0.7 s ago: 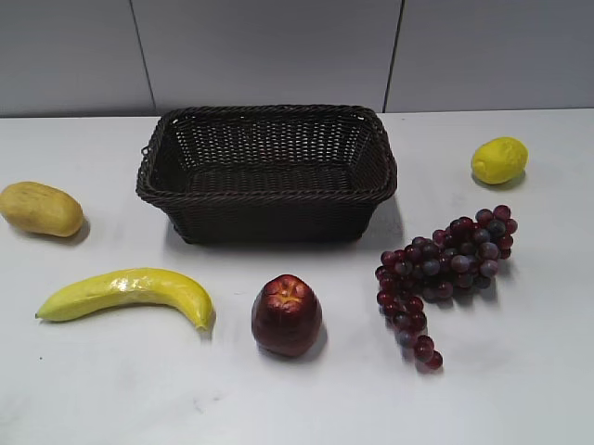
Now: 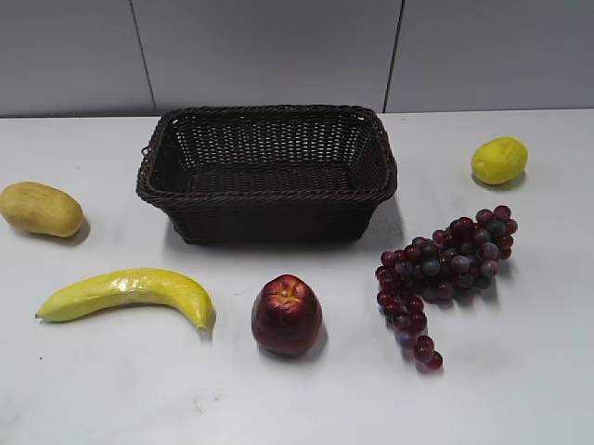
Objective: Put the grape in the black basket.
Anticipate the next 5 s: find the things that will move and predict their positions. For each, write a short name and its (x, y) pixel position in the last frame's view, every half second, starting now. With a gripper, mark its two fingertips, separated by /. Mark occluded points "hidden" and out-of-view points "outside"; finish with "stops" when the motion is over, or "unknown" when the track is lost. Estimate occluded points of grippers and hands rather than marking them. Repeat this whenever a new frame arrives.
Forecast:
bunch of purple grapes: (441, 272) (441, 272) (441, 272) (441, 272) (439, 273) (434, 275) (431, 266) (432, 213) (352, 33) (303, 99) (283, 146)
robot's right gripper: outside outside outside (533, 179)/outside (472, 234)/(526, 257) (436, 249)/(482, 267) (444, 254)/(465, 261) (454, 174)/(476, 181) outside (312, 66)/(332, 69) (279, 169)/(307, 162)

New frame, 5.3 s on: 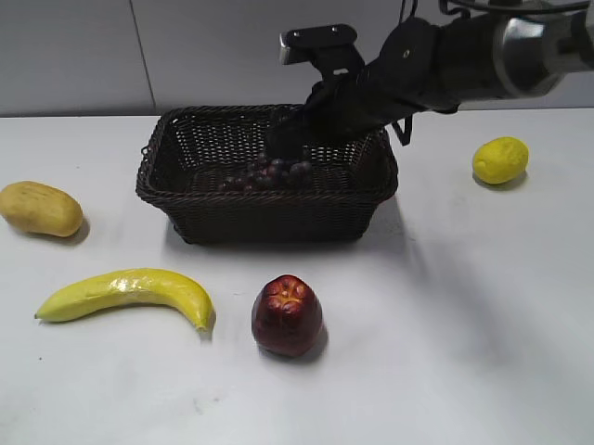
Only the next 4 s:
robot's right gripper: (270, 150)/(314, 137) (324, 56)/(373, 48) (519, 74)/(578, 62) (580, 161)/outside outside outside stops

